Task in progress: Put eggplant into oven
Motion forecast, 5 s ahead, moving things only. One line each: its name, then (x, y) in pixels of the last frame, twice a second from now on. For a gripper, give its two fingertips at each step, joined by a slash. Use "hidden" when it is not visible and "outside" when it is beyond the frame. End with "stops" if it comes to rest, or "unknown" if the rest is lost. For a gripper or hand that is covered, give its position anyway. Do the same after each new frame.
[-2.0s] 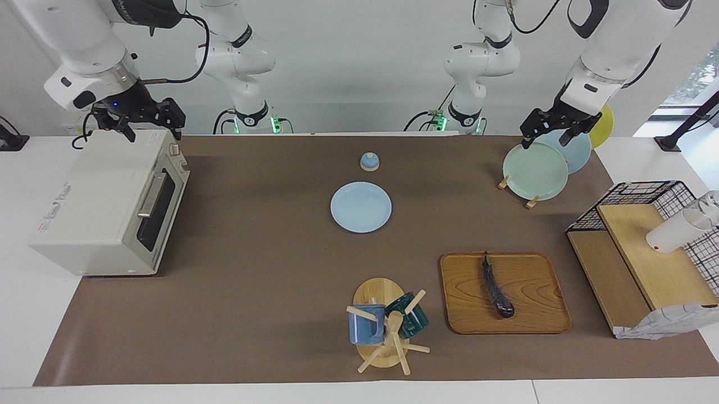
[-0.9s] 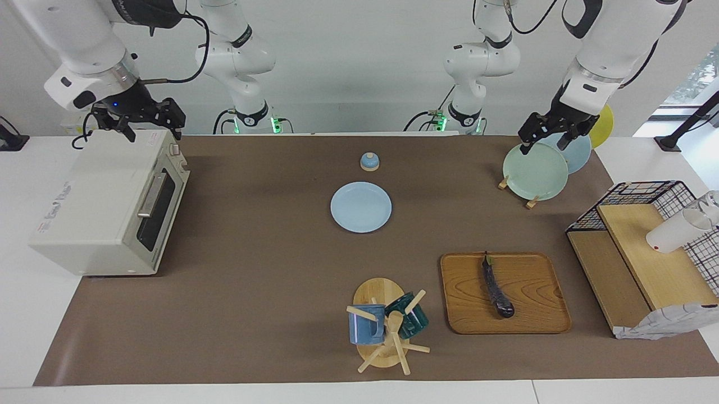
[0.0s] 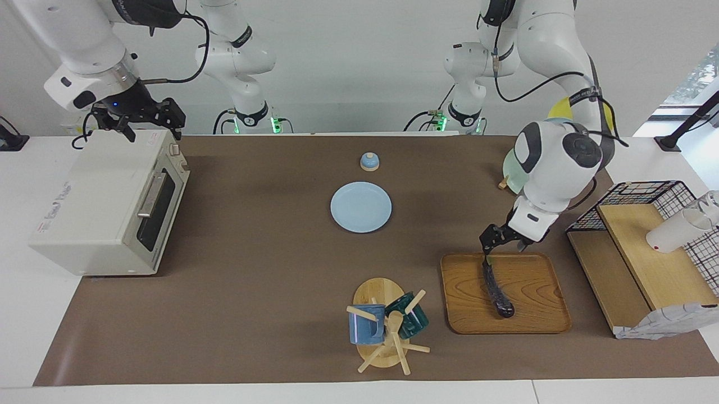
dark purple eggplant: (497, 288) (497, 288) (497, 288) (496, 287) (484, 257) (419, 209) (374, 206) (356, 206) stops
oven door with glass window: (161, 209) (161, 209) (161, 209) (161, 209) (161, 209) (161, 209) (161, 209) (161, 209) (161, 209) (161, 209) (177, 217)
robot's left gripper: (488, 252)/(519, 248) (480, 273)/(509, 273) (483, 278)/(502, 278) (488, 278)/(496, 278) (483, 241)/(491, 241) (403, 194)/(411, 194) (358, 196)/(365, 196) (354, 200)/(372, 200) (393, 197)/(424, 197) (498, 191)/(532, 189) (536, 176)/(571, 173)
robot's right gripper: (134, 138)/(176, 137) (134, 138)/(176, 137) (134, 138)/(176, 137) (134, 138)/(176, 137) (134, 138)/(176, 137) (134, 138)/(176, 137) (139, 142)/(178, 139) (149, 170)/(152, 170) (161, 186)/(161, 186) (162, 186)/(162, 186) (204, 202)/(204, 202)

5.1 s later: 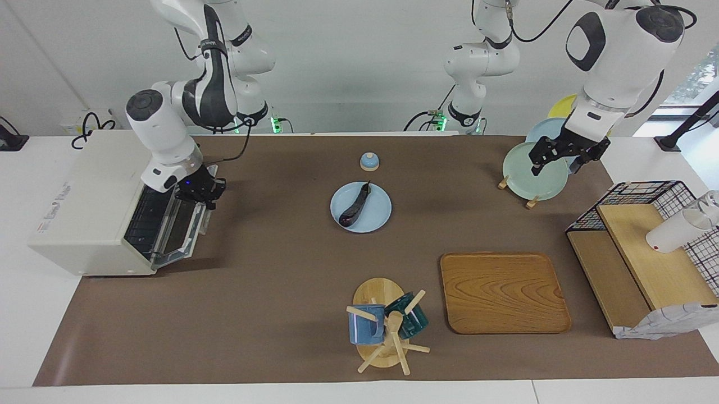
dark purple eggplant: (355, 206) (355, 206) (355, 206) (355, 206) (355, 206) (354, 206) (351, 207) (344, 207) (288, 211) (155, 220) (142, 217)
light blue plate: (361, 206) (361, 206) (361, 206) (361, 206) (361, 206) (360, 206) (356, 207) (349, 207) (294, 211) (169, 216) (157, 214)
oven door with glass window: (180, 219) (191, 226) stops
robot's left gripper: (537, 172)/(573, 168) (537, 156)/(573, 153) (540, 154)/(577, 151) (526, 162)/(563, 160) stops
robot's right gripper: (211, 207)/(211, 207) (226, 220)/(226, 220) (240, 225)/(241, 225) (327, 206)/(327, 206) (391, 213)/(402, 211) (391, 212)/(402, 210) (385, 208)/(396, 206) (385, 205)/(385, 205) (325, 210)/(326, 210) (198, 207)/(199, 207) (189, 208)/(191, 208)

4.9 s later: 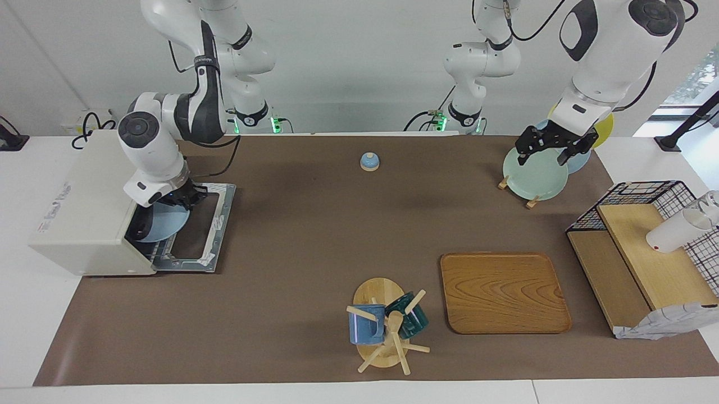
light blue plate: (156, 214) (160, 214) (161, 213) (159, 213) (152, 214) (143, 215) stops
oven door with glass window: (195, 227) (195, 227) (195, 227) (195, 226) (188, 223) (165, 211) stops
robot's right gripper: (188, 209)/(189, 209) (206, 211)/(217, 210) (244, 236)/(244, 236) (229, 233)/(230, 233) (221, 226)/(222, 226) (153, 193)/(153, 193) (139, 164)/(161, 160) (141, 154)/(183, 149) (139, 147)/(181, 142) (131, 146)/(173, 143) (131, 143)/(173, 141)

